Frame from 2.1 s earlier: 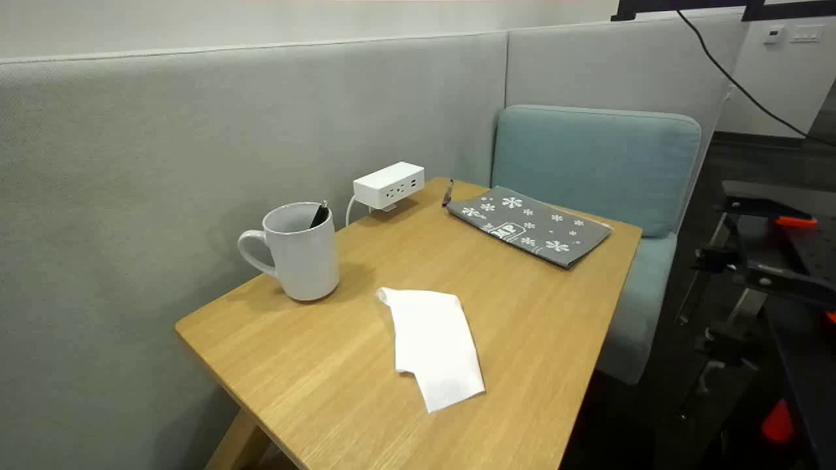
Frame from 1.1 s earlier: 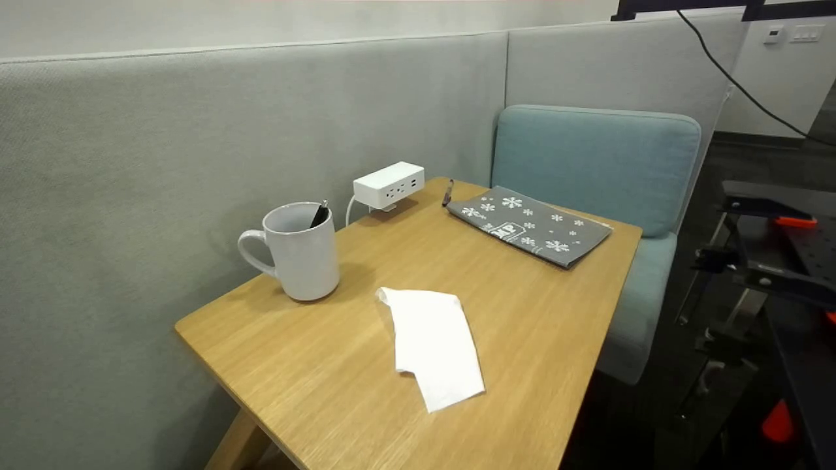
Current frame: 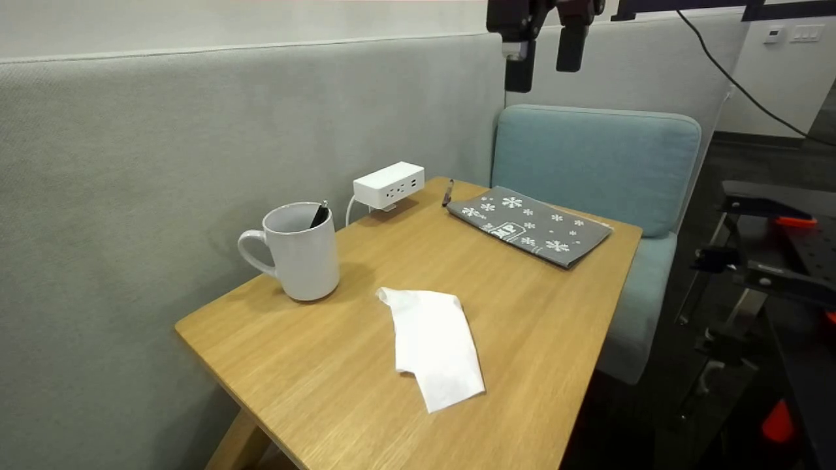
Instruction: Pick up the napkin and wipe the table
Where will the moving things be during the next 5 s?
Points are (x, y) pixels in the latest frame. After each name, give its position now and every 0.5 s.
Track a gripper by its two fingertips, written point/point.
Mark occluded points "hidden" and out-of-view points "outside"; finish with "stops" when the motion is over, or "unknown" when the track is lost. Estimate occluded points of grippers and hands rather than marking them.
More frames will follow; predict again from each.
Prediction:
white napkin: (434, 346) (434, 346) (434, 346) (434, 346) (434, 346) (434, 346) (433, 345) (425, 340) (417, 336) (417, 322) (420, 305)
gripper: (562, 71)/(517, 88) (533, 92)/(486, 109) (500, 191)/(454, 214) (480, 248)/(435, 279) (464, 279)/(416, 311) (456, 294)/(407, 323) (453, 301)/(404, 331) (447, 312)/(411, 335) (426, 320)/(418, 325) (421, 325)/(420, 325) (425, 305)/(424, 305)

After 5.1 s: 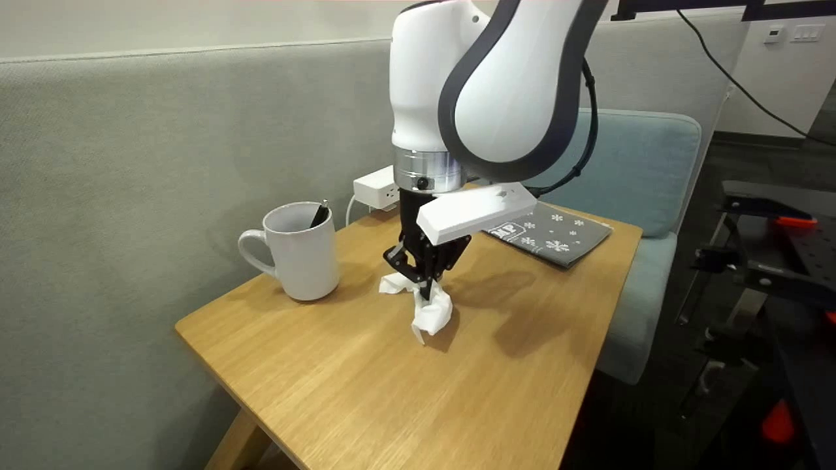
white napkin: (421, 300) (438, 266) (450, 265) (457, 302) (463, 338) (468, 326) (486, 286) (469, 293) (445, 302) (419, 321) (417, 345)
gripper: (428, 295)/(428, 295) (448, 259)/(447, 259) (459, 256)/(458, 256) (461, 295)/(461, 295) (463, 338)/(462, 339) (468, 317)/(468, 317) (495, 278)/(494, 278) (491, 279)/(490, 279) (447, 294)/(446, 295) (422, 303)/(412, 309) (428, 292)/(389, 315)

